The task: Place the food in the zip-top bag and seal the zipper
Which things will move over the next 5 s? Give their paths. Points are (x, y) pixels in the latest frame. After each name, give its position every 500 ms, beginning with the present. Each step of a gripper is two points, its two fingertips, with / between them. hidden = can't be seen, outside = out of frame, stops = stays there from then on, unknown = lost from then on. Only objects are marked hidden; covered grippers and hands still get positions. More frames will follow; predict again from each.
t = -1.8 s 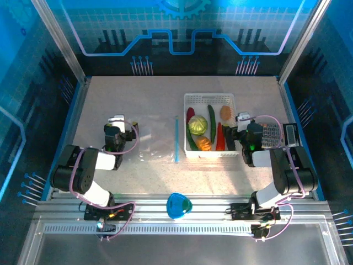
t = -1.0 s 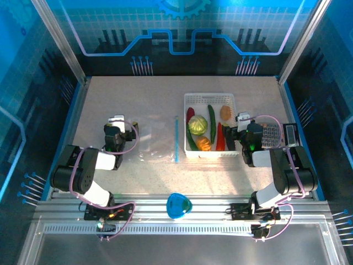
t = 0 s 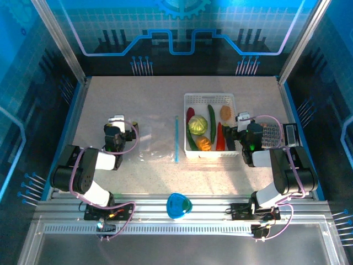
robot's left gripper: (114, 123)/(133, 123) (114, 123)/(133, 123) (114, 123)/(133, 123) (114, 123)/(133, 123) (114, 123)/(133, 123) (114, 123)/(133, 123) (115, 123)/(133, 123) (119, 107)/(133, 108) (149, 126)/(161, 127) (166, 133)/(177, 135) (169, 139)/(178, 141)
robot's right gripper: (225, 124)/(244, 120) (225, 124)/(244, 120) (225, 124)/(244, 120) (225, 124)/(244, 120) (225, 124)/(244, 120) (225, 124)/(244, 120) (225, 124)/(244, 120) (229, 118)/(247, 115) (228, 115)/(243, 115) (223, 119)/(239, 119) (223, 120)/(239, 119)

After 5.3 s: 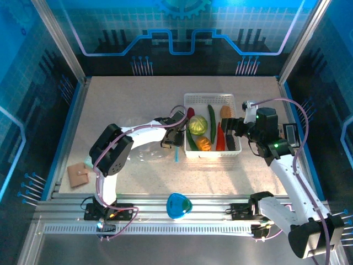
clear zip-top bag with blue zipper: (148, 139) (148, 139) (148, 139) (147, 139) (145, 137) (150, 136) (158, 134) (161, 134) (164, 131) (167, 126) (165, 125)
robot's left gripper: (169, 140)/(178, 142) (174, 139)/(180, 140) (174, 139)/(179, 140) (172, 141)/(176, 142) (173, 140)/(175, 141) (171, 129)/(173, 129) (179, 130)/(180, 130) (180, 129)/(181, 129) (176, 125)/(176, 125) (152, 116)/(152, 116) (155, 121)/(155, 121)
robot's right gripper: (223, 120)/(239, 119) (222, 119)/(238, 119) (222, 120)/(238, 119) (223, 119)/(238, 119) (222, 120)/(237, 119) (212, 124)/(222, 122) (188, 131)/(192, 132) (183, 126)/(187, 127) (185, 128)/(185, 128) (195, 121)/(195, 121) (189, 122)/(190, 122)

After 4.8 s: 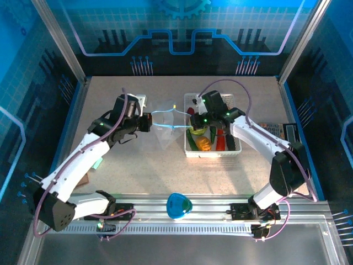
clear zip-top bag with blue zipper: (167, 124) (161, 126) (157, 127) (156, 126) (156, 126) (156, 126) (157, 126) (158, 125) (160, 125) (162, 124) (164, 124)
light green cabbage: (198, 125) (198, 125) (198, 125) (198, 125) (199, 125) (200, 123) (196, 122) (189, 120) (182, 119) (179, 118) (178, 121)
robot's left gripper: (150, 119)/(150, 119) (159, 125)/(160, 125) (161, 122)/(161, 122) (161, 122)/(161, 122) (161, 122)/(161, 122) (161, 122)/(161, 122) (162, 122)/(162, 122) (166, 118)/(166, 118) (168, 117)/(168, 117) (170, 115)/(170, 115) (170, 111)/(170, 111)
robot's right gripper: (192, 121)/(192, 121) (185, 123)/(188, 122) (183, 119)/(197, 116) (189, 121)/(206, 118) (189, 123)/(206, 121) (192, 123)/(208, 122) (196, 119)/(208, 119) (179, 120)/(188, 119) (175, 119)/(184, 118) stops

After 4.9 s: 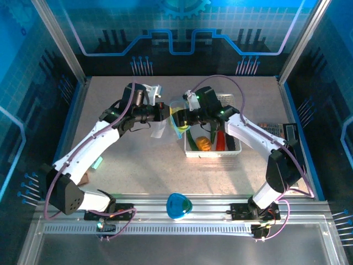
clear zip-top bag with blue zipper: (164, 123) (163, 127) (156, 128) (155, 128) stops
light green cabbage: (180, 119) (171, 128) (145, 132) (141, 129) stops
small orange pumpkin: (204, 144) (204, 144) (204, 144) (204, 144) (204, 144) (204, 144) (205, 143) (208, 138) (210, 131) (190, 124) (177, 125)
robot's left gripper: (170, 111)/(171, 111) (169, 115)/(169, 115) (168, 117)/(168, 117) (166, 120)/(167, 120) (166, 120)/(166, 120) stops
robot's right gripper: (172, 120)/(183, 117) (172, 124)/(187, 121) (171, 124)/(187, 121) (188, 119)/(204, 115) (196, 135)/(212, 131) (197, 143)/(213, 139) (197, 146)/(212, 143) (201, 144)/(211, 142) (203, 131)/(213, 129) (184, 125)/(193, 123) (168, 126)/(176, 124)

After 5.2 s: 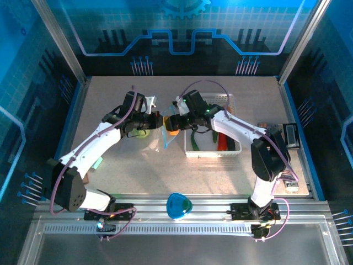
small orange pumpkin: (172, 125) (155, 142) (149, 142) stops
long dark green cucumber: (214, 123) (214, 123) (214, 123) (214, 123) (214, 123) (213, 123) (212, 123) (212, 113) (196, 128) (187, 136) (179, 127)
robot's right gripper: (166, 127)/(175, 125) (165, 127)/(177, 125) (181, 119)/(194, 116) (209, 122)/(223, 120) (210, 124)/(221, 122) (209, 125)/(218, 124) (211, 125)/(215, 125) (212, 115)/(215, 115) (196, 132)/(198, 131) (187, 140)/(190, 139) (178, 130)/(181, 129)

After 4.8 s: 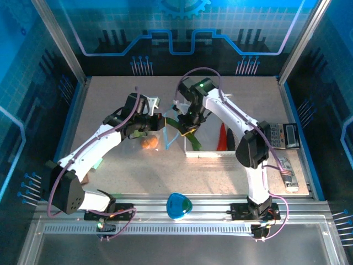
light green cabbage: (138, 129) (137, 130) (136, 130) (135, 131) (136, 132) (139, 132) (143, 133) stops
small orange pumpkin: (149, 142) (151, 141) (151, 141) (150, 140) (151, 140) (154, 141) (157, 142) stops
long dark green cucumber: (183, 131) (174, 120) (173, 122) (172, 124) (170, 125) (166, 127) (162, 128) (159, 128) (158, 127) stops
robot's right gripper: (183, 135)/(186, 134) (172, 124)/(175, 124) (167, 127)/(171, 127) (165, 127)/(173, 127) (166, 120)/(175, 119) (172, 111)/(180, 111) (191, 122)/(199, 123) (194, 120)/(204, 119) (205, 133)/(216, 132) (213, 141)/(226, 141) (214, 145)/(226, 144)

